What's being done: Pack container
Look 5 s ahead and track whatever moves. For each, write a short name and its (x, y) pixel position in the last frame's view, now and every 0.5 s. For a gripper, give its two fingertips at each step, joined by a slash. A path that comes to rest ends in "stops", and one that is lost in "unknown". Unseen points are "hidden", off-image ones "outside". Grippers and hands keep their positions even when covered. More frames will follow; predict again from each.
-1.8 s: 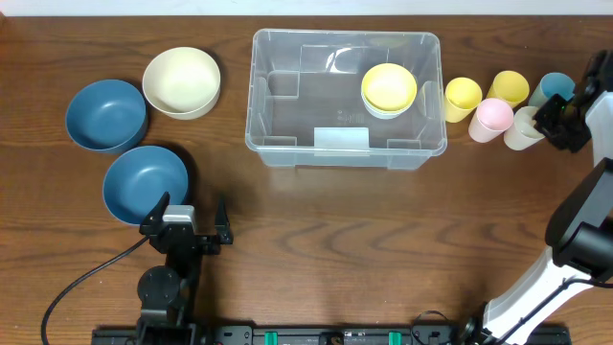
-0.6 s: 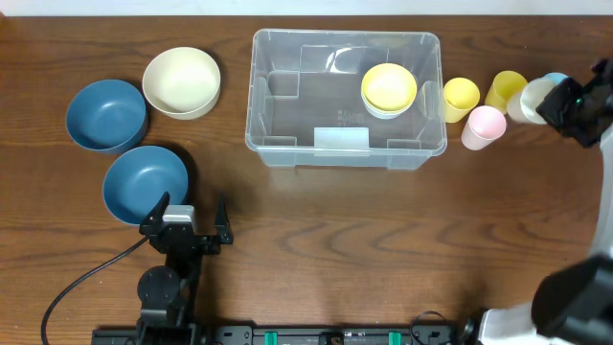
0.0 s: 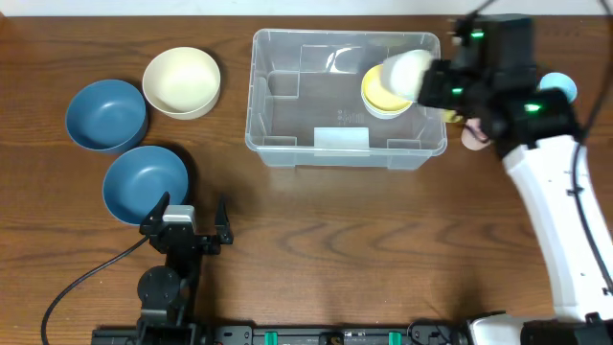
white cup: (406, 74) (389, 100) (373, 126) (374, 127) (377, 128) stops
pink cup: (484, 127) (484, 127) (484, 127) (484, 127) (484, 127) (484, 127) (484, 127) (483, 130) (480, 138) (503, 99) (423, 104)
robot's right gripper: (423, 77)/(423, 77) (388, 104)/(388, 104) (390, 126)/(390, 126) (382, 132)/(401, 133) (367, 107)/(390, 107) (467, 102)/(490, 112) (497, 117)/(516, 129) (496, 135)/(501, 138) (498, 146)/(498, 146) (518, 105)/(518, 105) (419, 103)/(419, 103)

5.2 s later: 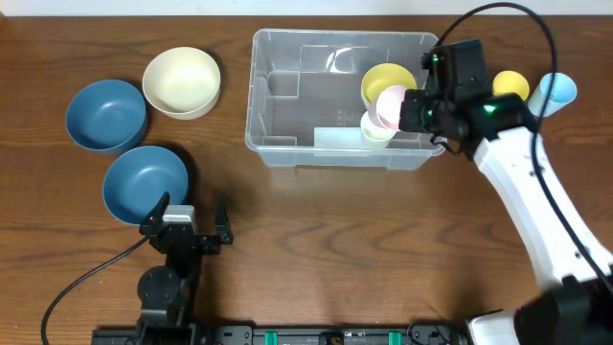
pink cup: (391, 106) (382, 119) (378, 124) stops
yellow cup: hidden (460, 100) hidden (460, 100) (459, 101) (458, 103) (483, 88) (457, 86) (404, 105) (383, 116) (378, 121)
robot's right gripper: (410, 110)/(410, 110) (386, 115)/(411, 118) (408, 88)/(438, 93) (472, 94)/(496, 107) (469, 90)/(488, 102) (468, 112)/(468, 112) (497, 104)/(497, 104) (487, 91)/(487, 91) (410, 111)/(410, 111) (385, 120)/(408, 124) (388, 94)/(418, 99)

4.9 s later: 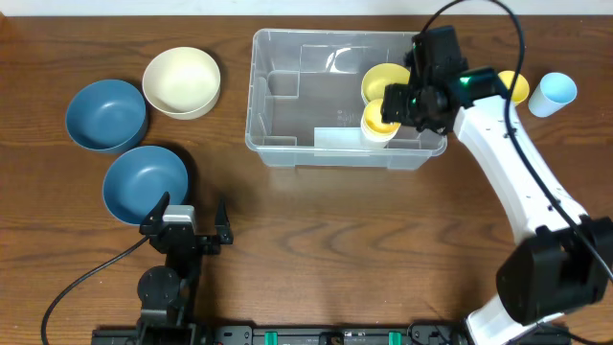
yellow cup: (506, 93) (506, 93) (506, 93) (505, 97) (502, 101) (489, 79) (435, 79) (385, 104) (383, 113) (378, 117) (378, 117)
robot's right gripper: (383, 106)/(411, 110) (490, 68)/(517, 82) (523, 87)/(545, 103) (512, 105)/(526, 116) (513, 115)/(513, 115) (537, 78)/(537, 78) (423, 84)/(423, 84) (400, 117)/(400, 117) (404, 115)/(408, 115) (399, 106)/(418, 109) (540, 76)/(562, 93)

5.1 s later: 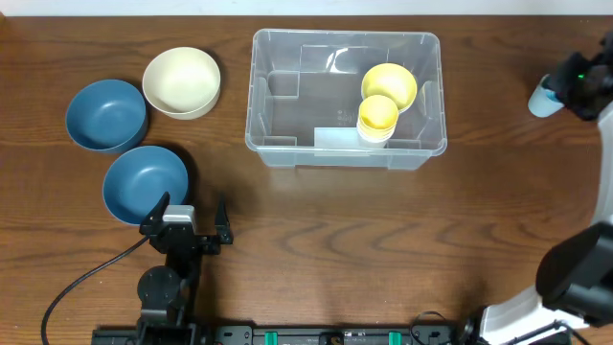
light blue cup: (552, 94) (550, 95) (548, 100) (543, 97) (511, 97) (461, 98) (411, 99) (386, 105) (379, 113) stops
robot's right gripper: (556, 80)/(577, 98) (568, 94)/(585, 112) (557, 107)/(567, 117) (555, 117)/(555, 117) (530, 61)/(530, 61) (408, 83)/(408, 83) (411, 99)/(411, 99) (405, 109)/(411, 110) (381, 94)/(421, 100) (471, 72)/(513, 96) (538, 80)/(577, 113)

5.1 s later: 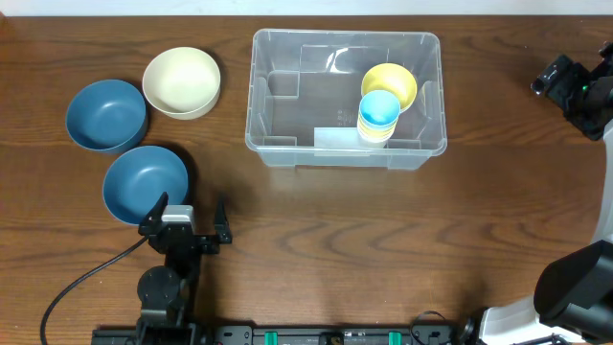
dark blue bowl: (146, 185) (146, 185) (146, 185) (146, 185) (146, 185) (143, 186) (142, 187) (140, 171) (179, 118) (233, 75) (269, 62)
robot's left gripper: (168, 191)/(220, 193) (160, 197)/(213, 195) (159, 172)/(212, 168) (179, 172)/(220, 169) (183, 173)/(212, 171) (173, 175)/(193, 172) (184, 172)/(185, 171) (179, 163)/(180, 163) (234, 128)/(235, 128) (284, 74)/(285, 75) (313, 81)/(314, 82)

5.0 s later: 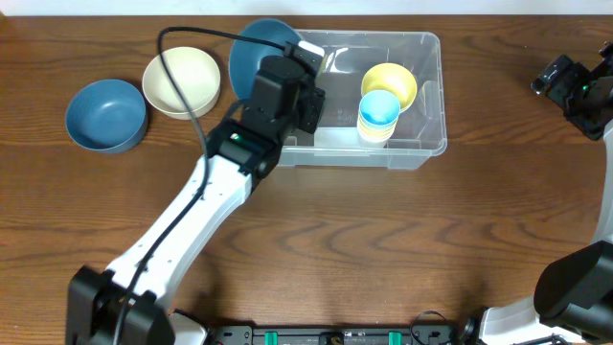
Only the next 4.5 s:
dark blue bowl: (269, 62) (300, 77) (305, 90) (317, 99) stops
dark blue bowl: (106, 116) (106, 116) (106, 116) (106, 116) (106, 116) (106, 116) (106, 116) (105, 117) (97, 123) (84, 119)
robot's left gripper: (313, 81)/(314, 82) (338, 98)/(339, 98) (339, 111)/(340, 112) (335, 98)/(343, 102) (282, 48)/(301, 53) (99, 66)/(136, 59) (102, 101)/(149, 102) (127, 113)/(144, 115) (139, 128)/(140, 128) (128, 90)/(129, 90)

